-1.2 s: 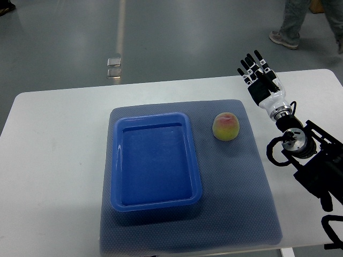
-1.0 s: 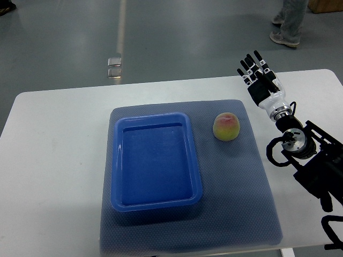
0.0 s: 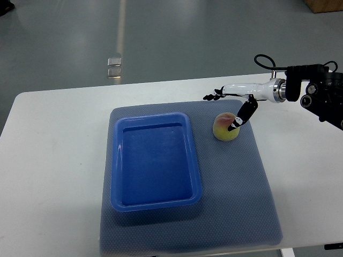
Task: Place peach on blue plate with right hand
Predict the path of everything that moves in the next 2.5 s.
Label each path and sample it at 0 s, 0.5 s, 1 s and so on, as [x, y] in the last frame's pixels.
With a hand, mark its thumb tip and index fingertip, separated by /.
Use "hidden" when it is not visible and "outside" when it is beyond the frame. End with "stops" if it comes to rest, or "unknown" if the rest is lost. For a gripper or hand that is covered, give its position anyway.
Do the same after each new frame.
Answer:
yellow-red peach: [226, 127] [226, 125] [206, 118] [164, 118] [155, 137] [148, 153]
right robot hand: [229, 130]/[204, 99] [225, 141]/[206, 115] [201, 131]/[191, 117] [163, 123]/[152, 106] [170, 97]/[159, 67] [175, 76]/[165, 36]

